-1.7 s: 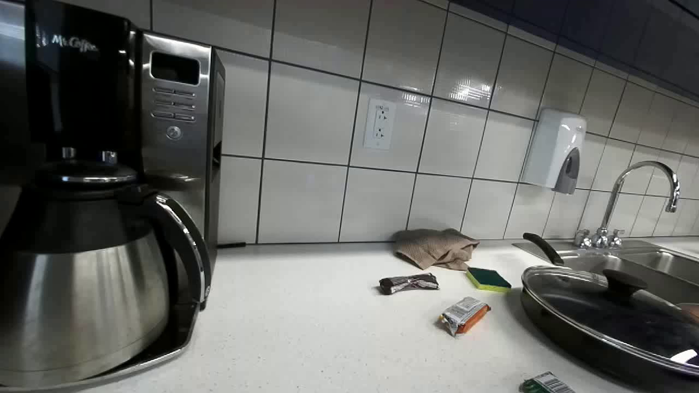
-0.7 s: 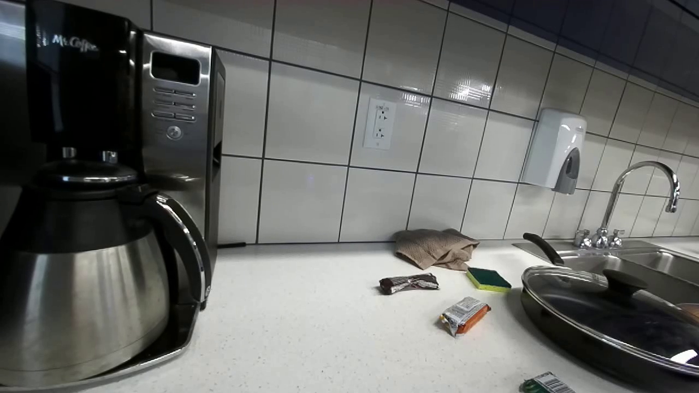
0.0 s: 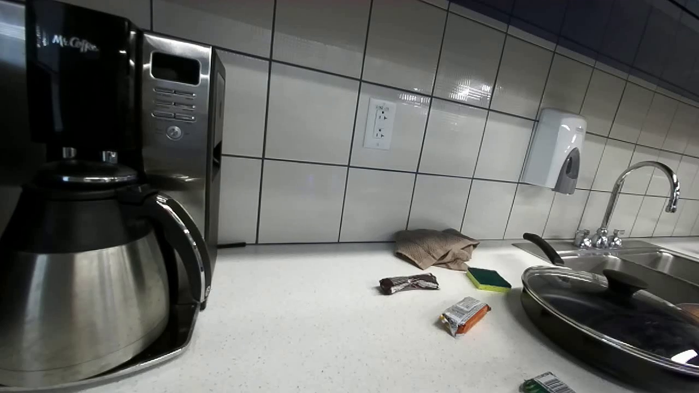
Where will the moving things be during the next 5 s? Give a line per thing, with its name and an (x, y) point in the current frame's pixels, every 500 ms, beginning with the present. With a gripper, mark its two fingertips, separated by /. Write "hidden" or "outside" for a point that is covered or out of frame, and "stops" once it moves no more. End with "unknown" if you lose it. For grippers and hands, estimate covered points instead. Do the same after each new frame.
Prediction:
gripper: outside outside outside/(680, 256) (680, 252)/(648, 259) (681, 252)/(649, 260) (657, 255)/(627, 261) (639, 271)/(610, 275) (636, 280)/(607, 285) (627, 283)/(608, 287) (627, 283)/(608, 286) (613, 275)/(596, 280)

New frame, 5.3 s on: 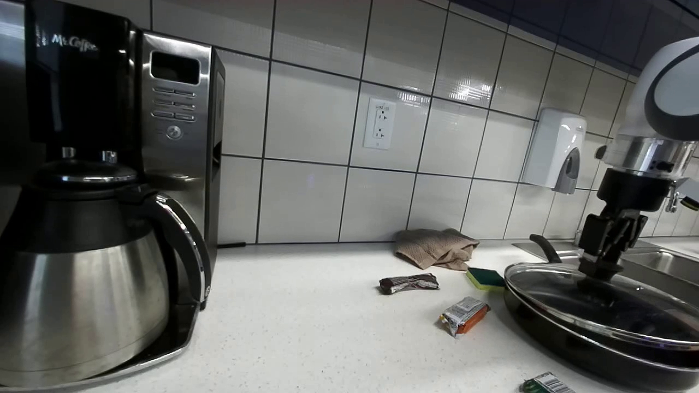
glass pan lid with black knob: (606, 302) (598, 295) (590, 288) (549, 287) (509, 285) (463, 297) (415, 316) (366, 335) (347, 347) (343, 354) (342, 356)
gripper: (602, 268)/(587, 273) (592, 257)/(578, 263) (584, 252)/(572, 259) (554, 248)/(546, 257) (510, 243)/(504, 254) (456, 244)/(449, 257) (398, 249)/(390, 263) (358, 275)/(350, 295) (353, 295)/(346, 319) (347, 301)/(343, 327) (346, 302)/(343, 329)

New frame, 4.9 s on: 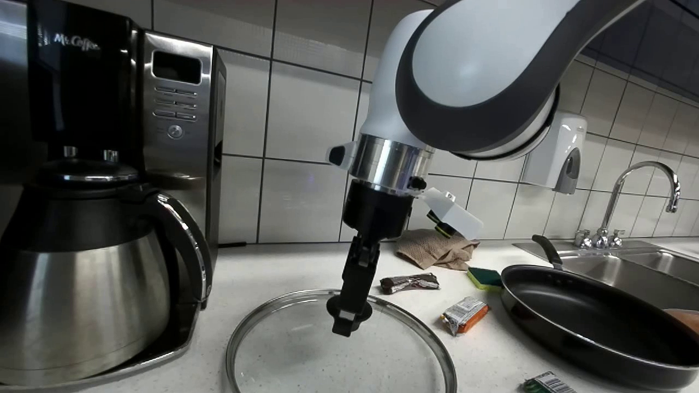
gripper: (346, 302)/(343, 329) (344, 304)/(343, 332) (343, 293)/(346, 334) (368, 258)/(374, 291) (382, 246)/(387, 276) (382, 247)/(387, 276) (382, 247)/(387, 276) (399, 255)/(410, 282) (419, 256)/(440, 281) (426, 253)/(450, 278) (427, 253)/(451, 278)

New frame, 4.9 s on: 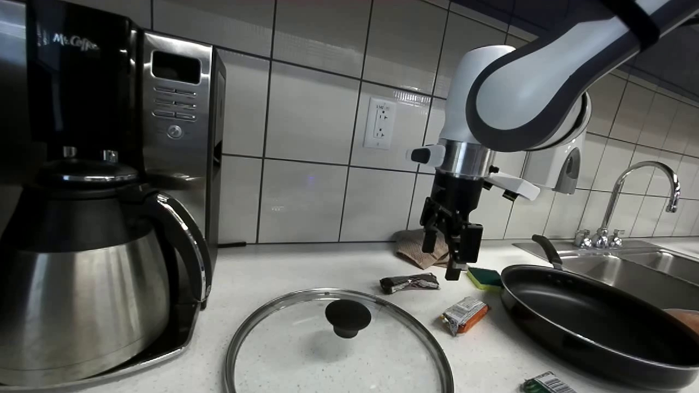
dark brown wrapped snack bar: (408, 284) (408, 284) (408, 284) (410, 283) (416, 279) (422, 275) (441, 257) (467, 242) (513, 253) (559, 263) (581, 280)
gripper: (427, 252)/(451, 278) (422, 257)/(446, 282) (404, 270)/(428, 295) (397, 269)/(421, 292) (403, 281)/(412, 290) (415, 280)/(418, 282) (429, 249)/(432, 251) (454, 240)/(457, 242) (485, 248)/(488, 251) (547, 260)/(551, 263) (570, 278)/(574, 281)

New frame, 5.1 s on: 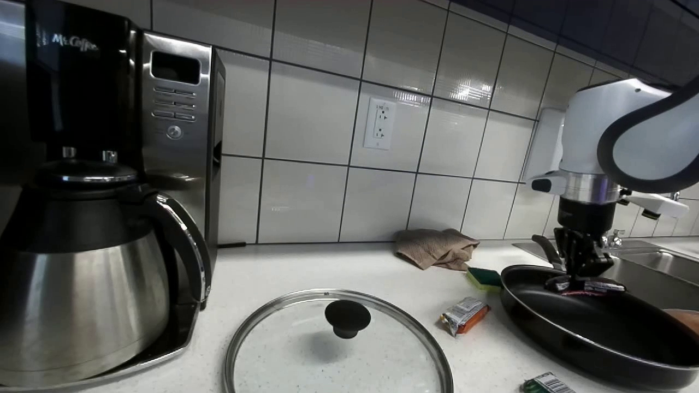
dark brown wrapped snack bar: (584, 286) (574, 303) stops
gripper: (572, 284)/(576, 288) (567, 288)/(573, 295) (544, 270)/(565, 292) (491, 244)/(519, 271) (444, 235)/(472, 263) (423, 244)/(457, 273) (440, 265)/(481, 291) (447, 275)/(491, 300) (446, 292)/(492, 318) (446, 303)/(493, 330) (454, 313)/(476, 326)

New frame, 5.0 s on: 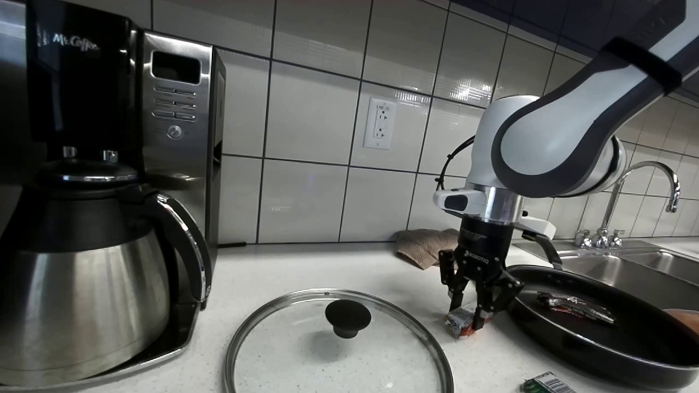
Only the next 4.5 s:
orange and silver snack bar: (467, 318) (460, 302) (448, 274) (466, 255) (494, 256) (529, 271) (559, 285) (571, 297) (564, 317) (564, 317)
gripper: (454, 313)/(476, 326) (448, 298)/(467, 310) (435, 268)/(453, 279) (446, 246)/(462, 257) (477, 247)/(492, 259) (514, 264)/(526, 276) (543, 278)/(552, 289) (555, 287)/(562, 299) (550, 279)/(564, 302) (536, 263)/(555, 287)

